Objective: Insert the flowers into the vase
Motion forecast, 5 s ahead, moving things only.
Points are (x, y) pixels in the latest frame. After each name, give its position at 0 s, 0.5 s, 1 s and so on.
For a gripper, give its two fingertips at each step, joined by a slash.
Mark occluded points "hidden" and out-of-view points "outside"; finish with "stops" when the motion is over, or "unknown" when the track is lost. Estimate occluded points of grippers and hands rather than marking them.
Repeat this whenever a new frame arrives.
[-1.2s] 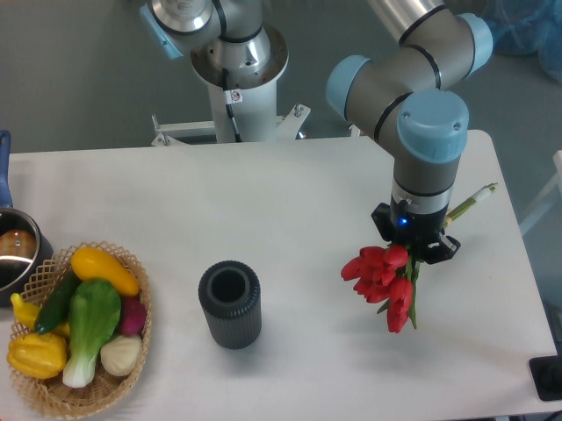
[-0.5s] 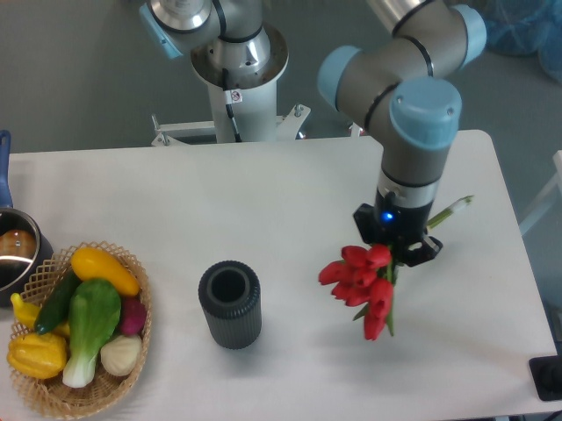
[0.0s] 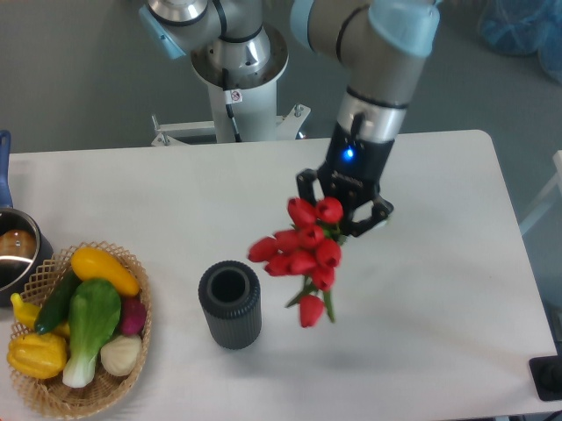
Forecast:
red tulip bouquet: (306, 253) (268, 211) (249, 181) (248, 177) (251, 192) (254, 216) (247, 241) (238, 263) (229, 284) (226, 285) (218, 283)
gripper: (330, 252)/(330, 252) (263, 226)/(263, 226) (253, 215)/(253, 215) (241, 199)/(241, 199) (239, 207)/(239, 207) (246, 229)/(246, 229) (241, 261)/(241, 261) (227, 285)/(225, 282) (228, 297)/(223, 291) (245, 308)/(216, 273) (279, 307)/(238, 264)

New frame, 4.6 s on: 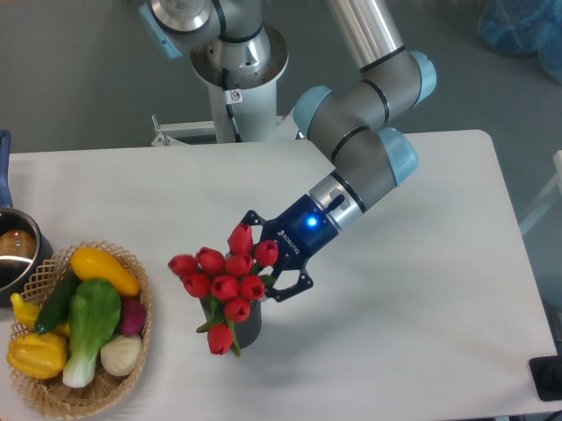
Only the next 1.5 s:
red tulip bouquet: (226, 285) (217, 283) stops
gripper: (248, 309)/(217, 271) (283, 306)/(242, 264) (335, 290)/(288, 254) (420, 282)/(370, 256)

